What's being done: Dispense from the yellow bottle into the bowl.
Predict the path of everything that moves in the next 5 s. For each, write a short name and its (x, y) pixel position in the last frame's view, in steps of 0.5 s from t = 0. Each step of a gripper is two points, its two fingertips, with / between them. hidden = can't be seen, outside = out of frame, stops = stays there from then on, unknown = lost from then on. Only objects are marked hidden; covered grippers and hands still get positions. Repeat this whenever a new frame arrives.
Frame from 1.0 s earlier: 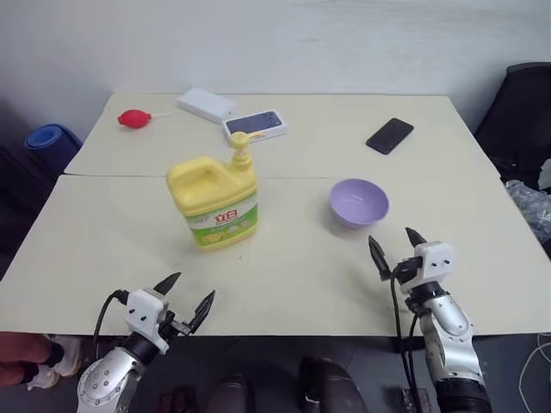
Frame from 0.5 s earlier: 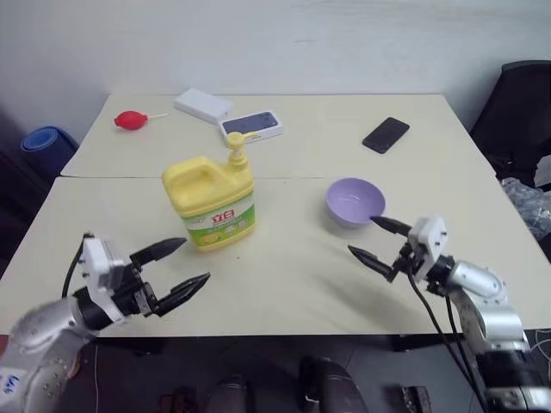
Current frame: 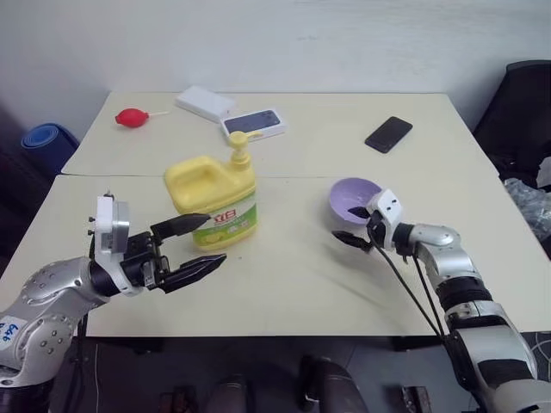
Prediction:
purple bowl: (358, 202) (356, 198) (312, 185) (278, 159) (265, 143) (260, 134) (261, 132) (262, 132) (265, 136) stops
left gripper: (211, 217)/(226, 256) (214, 218)/(231, 256) (203, 153)/(213, 182) (213, 107)/(215, 113) (234, 118)/(234, 121) (240, 124)/(240, 127) (240, 131)/(240, 134) (239, 128)/(239, 131) (241, 132)/(241, 135) (243, 139)/(243, 142) (242, 144)/(242, 147)
right gripper: (331, 232)/(347, 210) (337, 216)/(344, 211) (307, 211)/(312, 203) (283, 192)/(286, 182) (271, 177)/(274, 166) (267, 170)/(270, 158) (269, 167)/(271, 156) (270, 168)/(273, 156) stops

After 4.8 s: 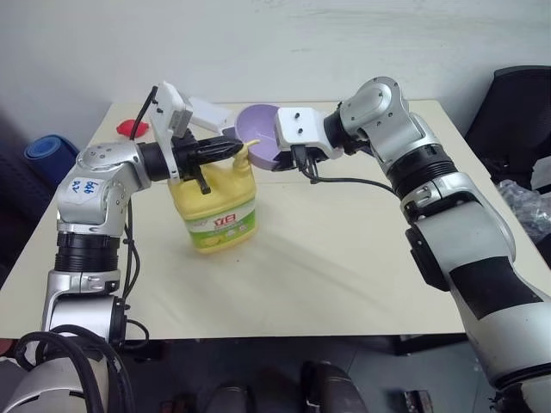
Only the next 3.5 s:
purple bowl: (264, 138) (265, 139) (268, 144) (269, 157) (272, 154) (289, 153) (330, 191) (366, 224)
yellow pump bottle: (214, 201) (216, 204) (218, 207) (218, 207) (213, 200) (207, 190) (211, 193) (214, 194)
left gripper: (243, 142)/(243, 145) (242, 146)/(242, 150) (243, 151)/(243, 154) (242, 152)/(242, 155) (241, 153)/(241, 156) (231, 145)/(231, 149) (207, 207)/(214, 220) (181, 256)/(197, 281)
right gripper: (270, 170)/(273, 160) (271, 171)/(274, 161) (271, 175)/(274, 164) (271, 187)/(274, 177) (274, 183)/(277, 173) (289, 182)/(293, 172) (329, 223)/(333, 207) (366, 244)/(376, 214)

